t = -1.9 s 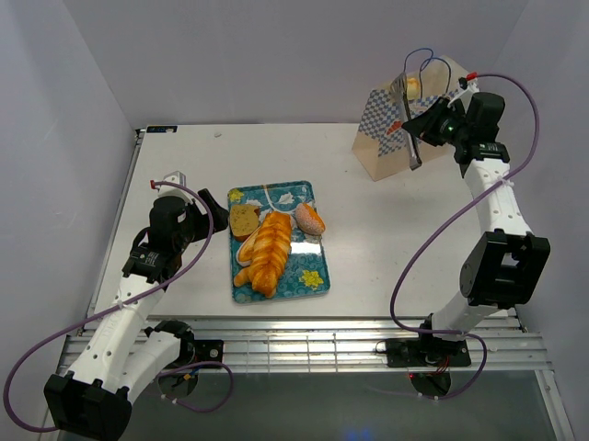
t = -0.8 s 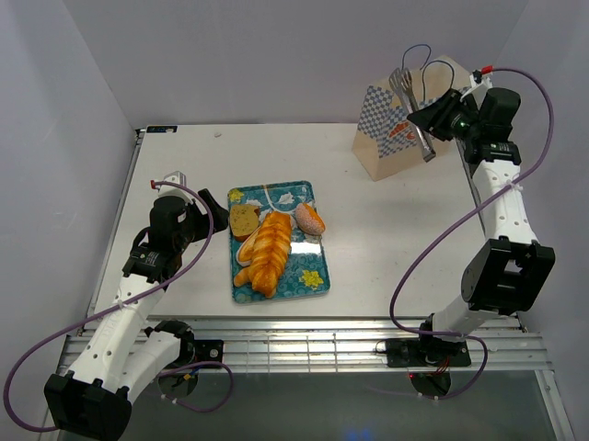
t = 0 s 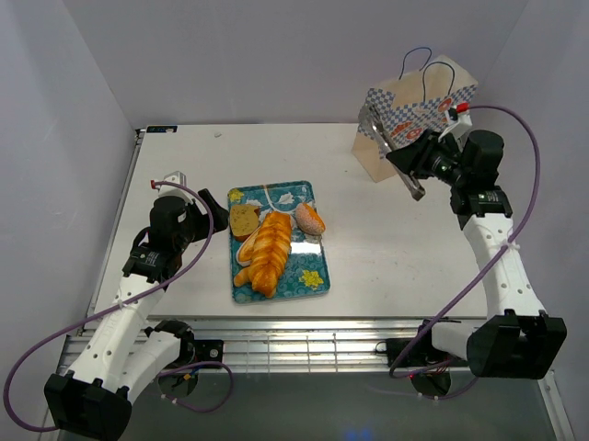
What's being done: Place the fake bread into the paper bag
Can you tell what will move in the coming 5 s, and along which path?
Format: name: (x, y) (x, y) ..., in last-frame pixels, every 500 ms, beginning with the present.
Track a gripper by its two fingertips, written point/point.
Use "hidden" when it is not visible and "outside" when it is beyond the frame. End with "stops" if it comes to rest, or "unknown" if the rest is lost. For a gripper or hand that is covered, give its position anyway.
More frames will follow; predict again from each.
metal tongs: (391, 150) (352, 215) (341, 238) (336, 238) (333, 238) (333, 234) (332, 235) (335, 223) (354, 172) (407, 113) (423, 107)
sesame bun: (309, 219) (309, 219) (309, 219) (310, 218) (311, 217) (313, 216) (313, 216) (317, 206) (335, 153) (392, 90) (409, 89)
robot's right gripper: (387, 154)/(393, 155) (350, 221)/(358, 218) (339, 245)/(349, 240) (335, 247)/(346, 242) (331, 245)/(342, 239) (329, 240)/(341, 234) (332, 240)/(340, 236) (331, 232)/(338, 229) (352, 174)/(359, 173) (406, 115)/(412, 117) (425, 108)/(430, 111)

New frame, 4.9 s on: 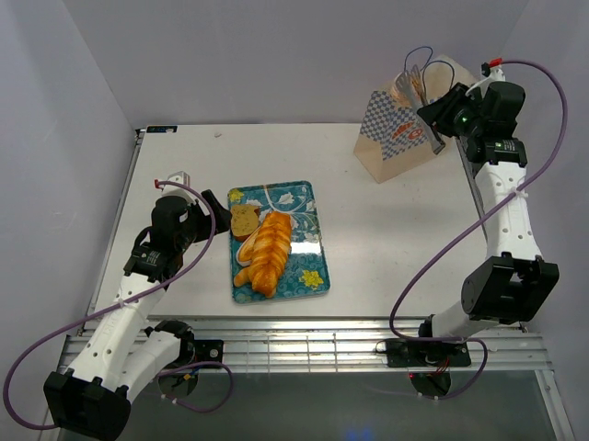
metal tongs: (421, 108) (440, 101) (436, 103) (434, 95) (413, 122) (349, 217) (343, 240) (343, 255) (347, 255) (347, 261) (347, 266)
sesame bun: (406, 90) (428, 83) (421, 85) hidden hidden hidden hidden hidden hidden hidden hidden
long braided loaf: (271, 252) (271, 252) (271, 252) (271, 252) (271, 252) (271, 252) (283, 248) (298, 244) (313, 243) stops
robot's right gripper: (421, 111)/(426, 113) (440, 103)/(444, 106) (434, 103)/(440, 109) (432, 94)/(441, 101) (413, 120)/(421, 123) (349, 220)/(356, 217) (315, 282)/(320, 277) (338, 273)/(344, 271) (345, 254)/(353, 252) (346, 261)/(358, 258) (342, 269)/(356, 268)

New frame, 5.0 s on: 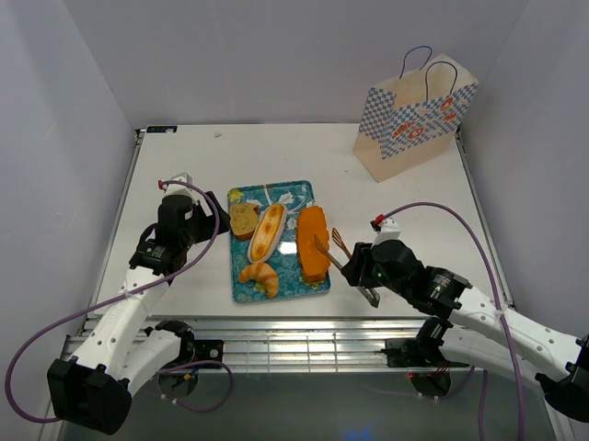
metal tongs: (347, 266) (346, 266) (343, 263) (343, 249) (341, 245) (328, 256) (312, 272) (306, 284) stops
long braided loaf: (313, 243) (313, 243) (310, 242) (314, 227) (314, 225) (306, 235) (301, 238) stops
robot's right gripper: (342, 269)/(356, 268) (342, 267)/(354, 269) (340, 265)/(347, 266) (343, 244)/(348, 243) (341, 246)/(346, 244) (322, 266)/(330, 260) (309, 275)/(317, 267) (304, 296)/(312, 287) (303, 291)/(312, 282) (304, 294)/(313, 284) (304, 296)/(314, 287)

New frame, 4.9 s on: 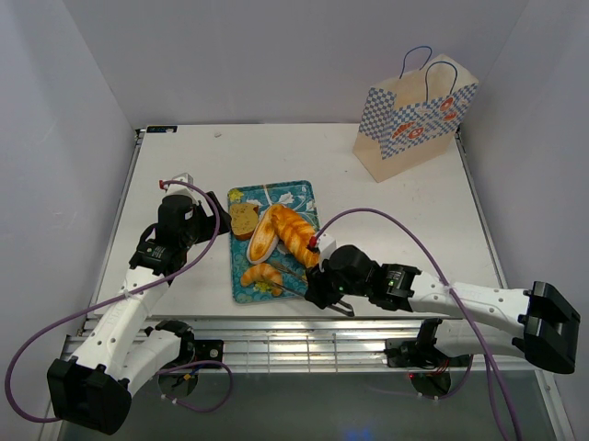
metal tongs: (306, 288) (305, 292) (302, 262) (343, 193) (385, 127) (423, 105) (437, 99) (438, 103) (439, 108) (433, 101) (411, 107)
croissant: (263, 277) (262, 277) (252, 242) (307, 162) (365, 85) (411, 68) (428, 58) hidden hidden hidden hidden
robot's right gripper: (305, 296)/(314, 287) (304, 298)/(310, 293) (304, 266)/(308, 262) (347, 186)/(353, 185) (386, 127)/(390, 127) (422, 106)/(426, 108) (437, 100)/(440, 102) (441, 110)/(445, 113) (438, 114)/(446, 121) (434, 103)/(442, 109) (412, 99)/(420, 101)

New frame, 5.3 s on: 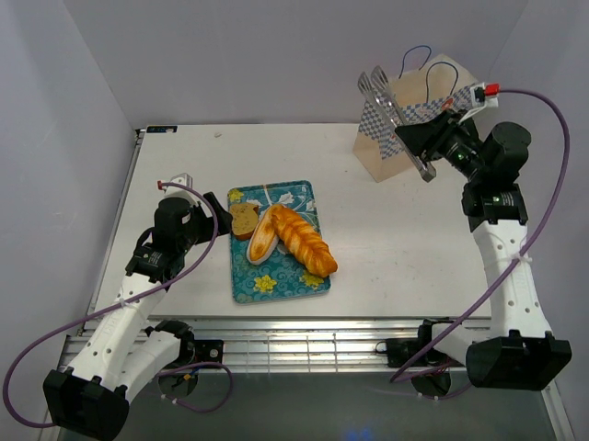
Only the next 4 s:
metal tongs: (396, 121) (384, 203) (381, 242) (380, 251) (379, 255) (373, 256) stops
robot's left gripper: (204, 223)/(230, 215) (199, 223)/(226, 215) (197, 225)/(224, 216) (198, 225)/(225, 217) (200, 226)/(226, 218) (201, 226)/(227, 218) (198, 225)/(225, 216) (190, 219)/(217, 210) (190, 219)/(217, 210)
robot's right gripper: (398, 128)/(406, 127) (385, 206)/(392, 206) (380, 246)/(388, 249) (378, 255)/(386, 259) (377, 257)/(388, 261) (372, 251)/(390, 258) (381, 214)/(405, 215) (356, 225)/(385, 218) (367, 214)/(397, 215)

